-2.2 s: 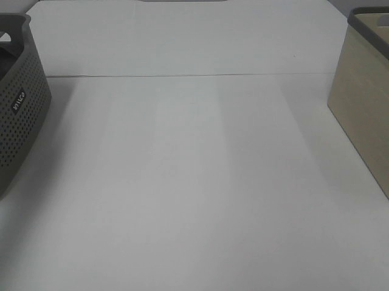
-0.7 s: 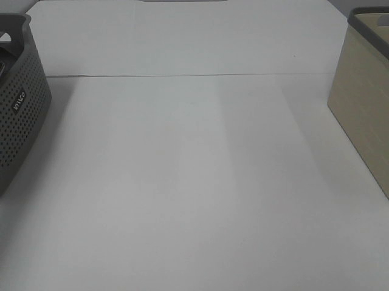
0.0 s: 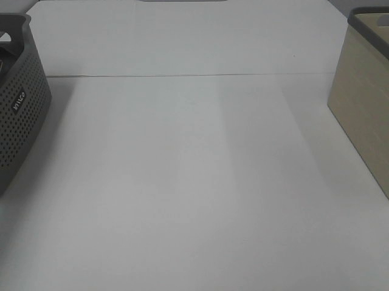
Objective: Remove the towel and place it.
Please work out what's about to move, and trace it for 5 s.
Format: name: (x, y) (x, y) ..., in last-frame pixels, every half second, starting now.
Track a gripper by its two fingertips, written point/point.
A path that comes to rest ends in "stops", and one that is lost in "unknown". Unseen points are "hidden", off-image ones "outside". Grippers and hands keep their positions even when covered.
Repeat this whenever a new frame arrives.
dark grey towel: (5, 62) (5, 62) (5, 62) (5, 63) (6, 62) (43, 49) (86, 46) (122, 52) (145, 52) (156, 51) (165, 52)
right gripper: outside outside outside outside outside (334, 139)/(371, 101) (285, 118)/(316, 84) (241, 82)/(268, 61) (234, 68)/(252, 60) (233, 68)/(243, 65) (234, 73)/(240, 71)

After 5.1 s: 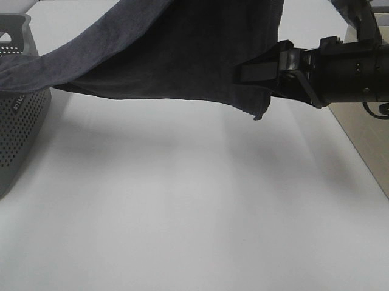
dark grey towel: (167, 52) (172, 53) (177, 53) (184, 55) (198, 64) (254, 88) (221, 68) (202, 62) (188, 58) (208, 64) (209, 60)
right gripper: (234, 75)/(239, 73) (251, 76)/(255, 74) (267, 77)/(271, 75) (281, 83)/(285, 81) (311, 79)/(314, 74) outside outside outside outside outside outside

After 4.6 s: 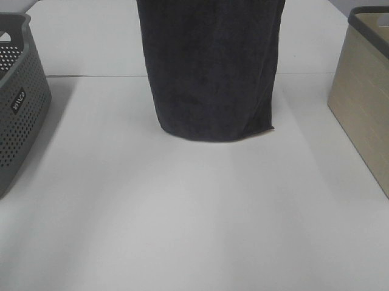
dark grey towel: (211, 65) (209, 58) (206, 51) (210, 46) (208, 52) (218, 55) (224, 60) (223, 64) (222, 68) (216, 71) (212, 82)

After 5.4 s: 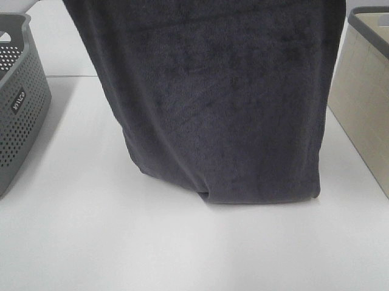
dark grey towel: (218, 93) (208, 77) (211, 58) (195, 40) (206, 48) (208, 52) (197, 59) (192, 66) (197, 125) (202, 184) (205, 205)
left gripper: outside outside outside outside outside outside outside (35, 41)/(39, 35) (31, 112)/(35, 105) (28, 224)/(33, 217) (41, 283)/(46, 280)
right gripper: outside outside outside outside outside outside outside (346, 11)/(350, 16) (368, 72)/(372, 79) (364, 177)/(367, 184) (358, 246)/(363, 254)

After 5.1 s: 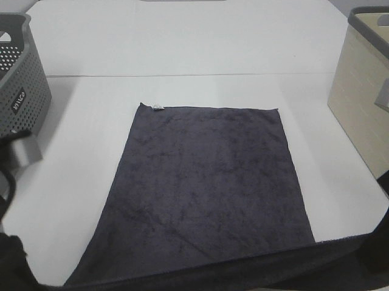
left gripper: (43, 290)/(47, 287) outside outside outside outside outside (82, 180)/(129, 190) (65, 105)/(110, 106) (83, 107)/(123, 108) (100, 109)/(136, 110) (115, 111)/(148, 112)
right gripper: (357, 255)/(362, 263) outside outside outside outside outside (331, 177)/(381, 178) (292, 90)/(338, 91) (282, 99)/(323, 100) (271, 107)/(308, 110) (262, 115)/(295, 118)

